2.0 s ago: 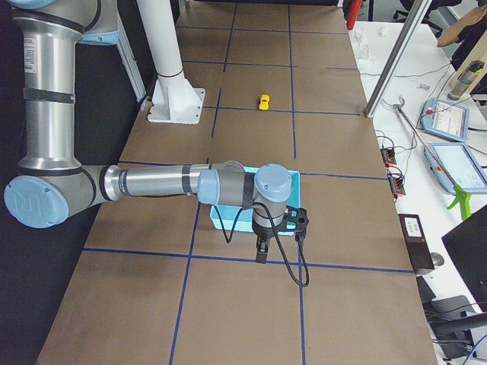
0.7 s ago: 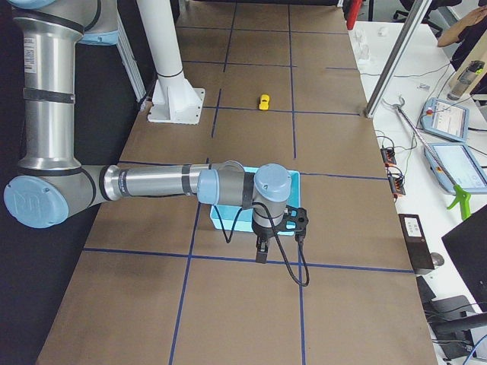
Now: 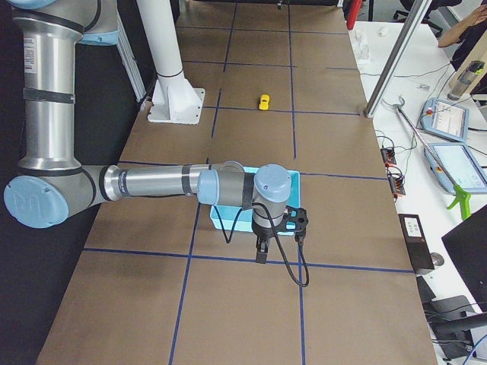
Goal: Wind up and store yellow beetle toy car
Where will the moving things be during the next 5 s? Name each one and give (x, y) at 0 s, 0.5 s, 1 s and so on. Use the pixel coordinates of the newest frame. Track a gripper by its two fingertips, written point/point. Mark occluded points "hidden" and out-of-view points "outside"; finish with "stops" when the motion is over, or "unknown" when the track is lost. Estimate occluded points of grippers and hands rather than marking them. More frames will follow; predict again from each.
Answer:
robot's left gripper: (285, 14)/(277, 19) (286, 33)/(274, 36) (272, 60)/(257, 60) (264, 71)/(248, 70) (268, 75)/(251, 74) (268, 85)/(252, 83) (271, 94)/(254, 93) (272, 101)/(256, 100) (270, 103)/(254, 102) (267, 105)/(254, 104) (265, 105)/(257, 104)

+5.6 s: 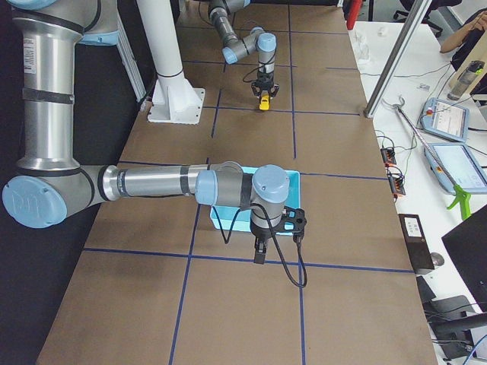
robot's right gripper: (262, 232)/(259, 259) (262, 232)/(259, 259) (262, 233)/(259, 259) (262, 233)/(259, 260) (261, 234)/(257, 261) (261, 234)/(257, 261) (261, 235)/(257, 262) (261, 235)/(257, 263) (261, 236)/(257, 264) (259, 237)/(253, 265) (258, 238)/(253, 266)

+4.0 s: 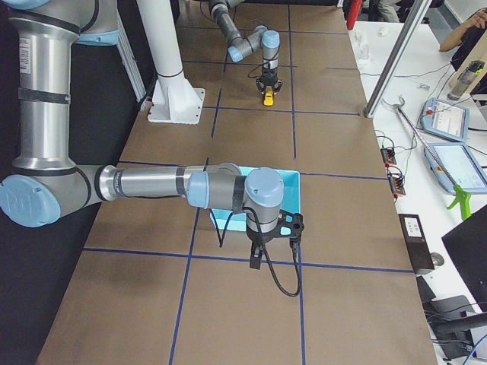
yellow beetle toy car: (269, 97) (268, 96) (268, 96) (267, 103) (266, 109) (266, 114) hidden hidden hidden (260, 167) (260, 167)
robot's left gripper: (269, 102)/(261, 101) (269, 100)/(261, 99) (268, 99)/(261, 98) (268, 98)/(261, 97) (270, 97)/(257, 96) (272, 96)/(256, 95) (273, 95)/(258, 93) (283, 78)/(267, 78) (297, 55)/(282, 57) (297, 35)/(285, 38) (292, 14)/(283, 18)
robot's right gripper: (261, 236)/(257, 264) (259, 237)/(253, 265) (258, 238)/(253, 266) (257, 240)/(251, 267) (256, 240)/(250, 268) (256, 240)/(250, 268) (260, 237)/(255, 264) (281, 217)/(279, 244) (285, 190)/(288, 215) (281, 147)/(293, 165) (267, 125)/(282, 138)

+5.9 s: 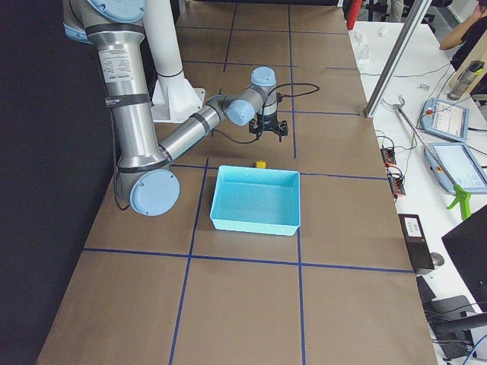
yellow beetle toy car: (260, 167) (260, 167) (260, 167) (260, 167) (260, 167) (260, 167) (260, 167) (260, 167) (263, 165) (266, 164) (269, 159)
robot's right gripper: (259, 141)/(279, 142) (249, 153)/(269, 154) (245, 157)/(265, 159) (248, 161)/(268, 162) (251, 163)/(271, 164) (255, 164)/(274, 165) (255, 163)/(274, 164) (253, 165)/(272, 166) (252, 168)/(271, 169) (256, 169)/(267, 170) (264, 162)/(273, 163)

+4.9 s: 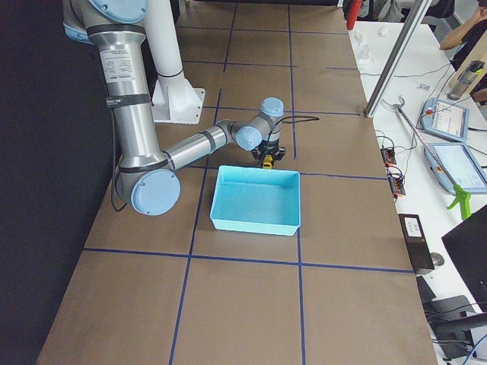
yellow beetle toy car: (268, 163) (271, 146) (271, 143) (264, 168) (258, 193) (256, 197) (255, 199) (253, 201) stops
robot's right gripper: (262, 165)/(271, 165) (268, 147)/(278, 148) (268, 133)/(279, 135) (254, 171)/(265, 172) (254, 193)/(265, 194) (256, 195)/(266, 196) (251, 196)/(262, 197) (249, 199)/(259, 200) (245, 194)/(265, 197) (247, 186)/(268, 190) (260, 179)/(282, 184)

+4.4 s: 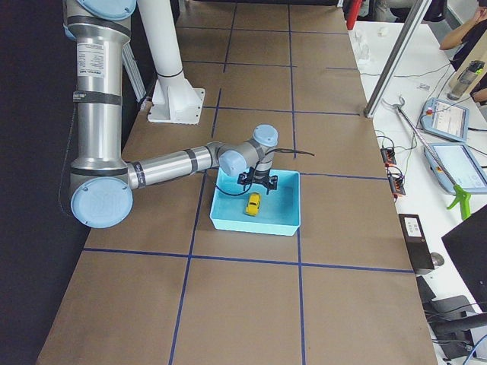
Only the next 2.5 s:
robot's right gripper: (246, 189)/(267, 192) (256, 179)/(278, 183) (269, 185)/(290, 198) (266, 203)/(276, 227) (258, 222)/(258, 249) (255, 233)/(253, 260)

